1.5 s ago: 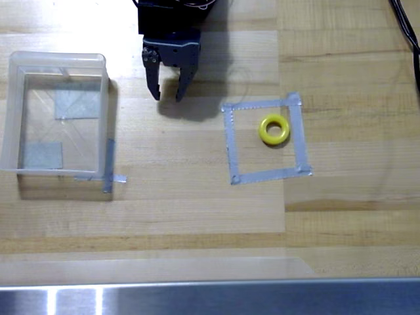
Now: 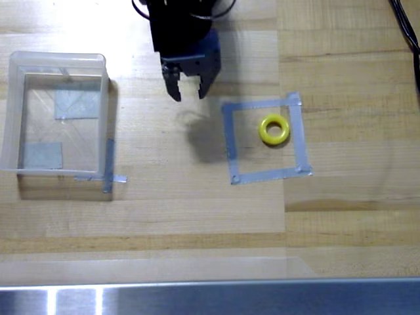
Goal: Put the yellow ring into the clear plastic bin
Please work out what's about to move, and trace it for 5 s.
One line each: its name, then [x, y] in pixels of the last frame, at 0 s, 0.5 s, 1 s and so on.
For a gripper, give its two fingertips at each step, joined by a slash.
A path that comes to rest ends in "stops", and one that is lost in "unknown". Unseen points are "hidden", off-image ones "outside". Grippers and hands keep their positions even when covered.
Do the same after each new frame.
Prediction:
yellow ring: [274, 129] [274, 129] [274, 129] [274, 129] [275, 129] [277, 127] [276, 122] [207, 120] [63, 85] [64, 108] [73, 118]
gripper: [197, 97]/[184, 98] [261, 113]/[249, 117] [266, 119]/[254, 122] [274, 132]/[262, 136] [272, 127]/[261, 131] [270, 128]/[261, 131] [270, 128]/[267, 129] [213, 121]/[209, 121] [58, 86]/[54, 84] [58, 108]/[54, 107] [69, 119]/[66, 117]

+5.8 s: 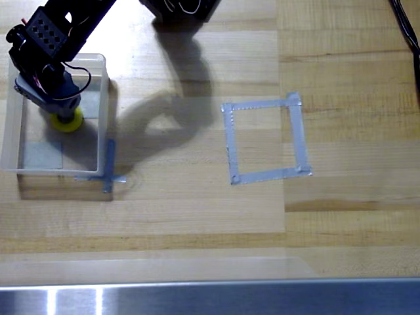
gripper: [62, 118]/[50, 110] [54, 116]/[36, 103] [131, 120]/[106, 116] [180, 106]/[158, 103] [182, 107]/[162, 106] [181, 105]/[180, 105] [181, 95]/[180, 95] stops

